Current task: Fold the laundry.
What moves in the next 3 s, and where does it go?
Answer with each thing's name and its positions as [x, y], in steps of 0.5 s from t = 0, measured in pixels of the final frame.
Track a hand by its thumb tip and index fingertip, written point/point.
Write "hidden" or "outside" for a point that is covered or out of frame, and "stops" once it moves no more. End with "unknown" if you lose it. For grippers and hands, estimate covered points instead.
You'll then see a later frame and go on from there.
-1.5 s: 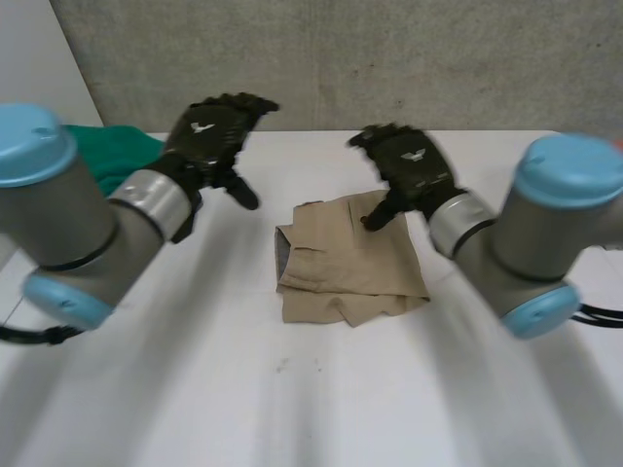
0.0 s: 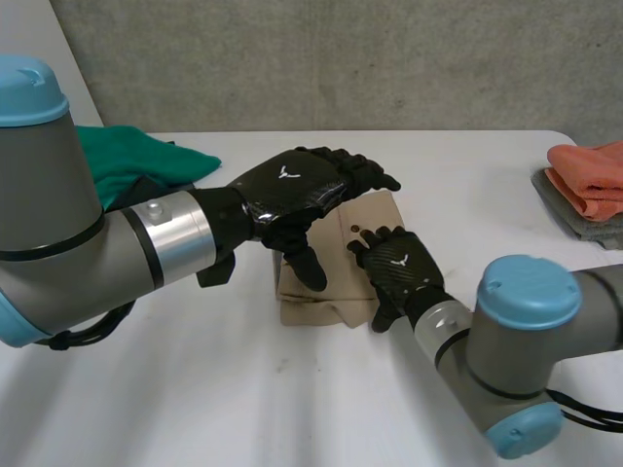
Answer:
folded tan shorts: [349, 260] [345, 254] [364, 208] [469, 87] [514, 121] [559, 155] [596, 182]
left robot hand: [318, 286]/[398, 187] [314, 282]/[391, 184] [305, 275]/[382, 174] [298, 268]/[373, 166] stops
right robot hand: [378, 328]/[350, 245] [363, 296]/[341, 220] [381, 231]/[360, 173] [487, 95]/[474, 34] outside outside outside

